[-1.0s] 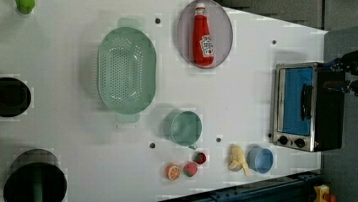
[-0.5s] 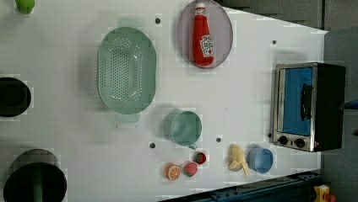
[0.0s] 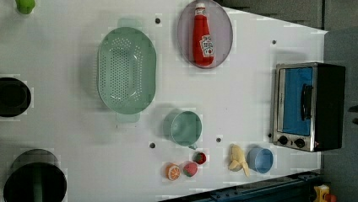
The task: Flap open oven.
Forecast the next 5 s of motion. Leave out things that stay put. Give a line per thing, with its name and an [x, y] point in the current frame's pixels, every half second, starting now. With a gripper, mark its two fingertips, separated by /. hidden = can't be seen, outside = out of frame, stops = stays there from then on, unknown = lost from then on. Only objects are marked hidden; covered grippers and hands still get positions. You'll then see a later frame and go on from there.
blue oven door with black handle: [296, 102] [296, 102] [296, 102] [296, 102] [296, 102] [296, 102] [291, 101] [282, 101] [274, 100] [270, 100] [266, 100]
black robot gripper: [352, 121]/[348, 110] [331, 125]/[329, 120] [328, 120]/[327, 116] [322, 115]/[321, 112] [313, 108]/[312, 105] [308, 106]/[308, 103] [298, 105]/[298, 102] [281, 103]/[281, 100] [265, 101]/[265, 98] [258, 100]/[258, 96] [254, 93]/[254, 89]

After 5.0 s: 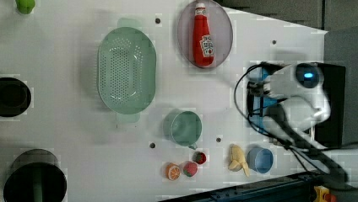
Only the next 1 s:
black robot gripper: [255, 92]/[254, 88] [292, 88]/[290, 83] [319, 102]/[316, 97]

